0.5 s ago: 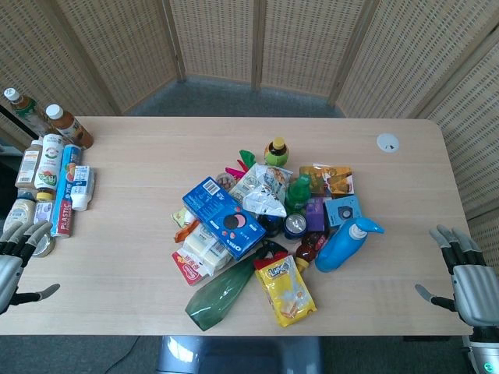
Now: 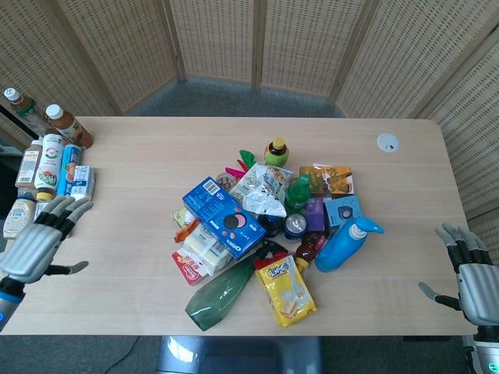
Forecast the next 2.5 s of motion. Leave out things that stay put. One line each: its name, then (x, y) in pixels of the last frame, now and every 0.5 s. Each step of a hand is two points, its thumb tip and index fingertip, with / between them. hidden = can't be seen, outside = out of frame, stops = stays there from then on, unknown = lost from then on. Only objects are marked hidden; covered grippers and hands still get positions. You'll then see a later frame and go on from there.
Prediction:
blue Oreo box: (224, 217) (224, 217) (237, 218) (246, 224) (253, 212) (205, 177)
left robot hand: (88, 263)/(93, 203) (159, 211)/(179, 158) (209, 216)/(237, 175) (219, 217)/(240, 186) (219, 204)/(241, 165) (166, 179)/(189, 122)
right robot hand: (419, 284)/(436, 228) (423, 276)/(441, 221) (433, 270)/(455, 217) (432, 271)/(453, 217) (429, 273)/(450, 220) (429, 278)/(451, 222)

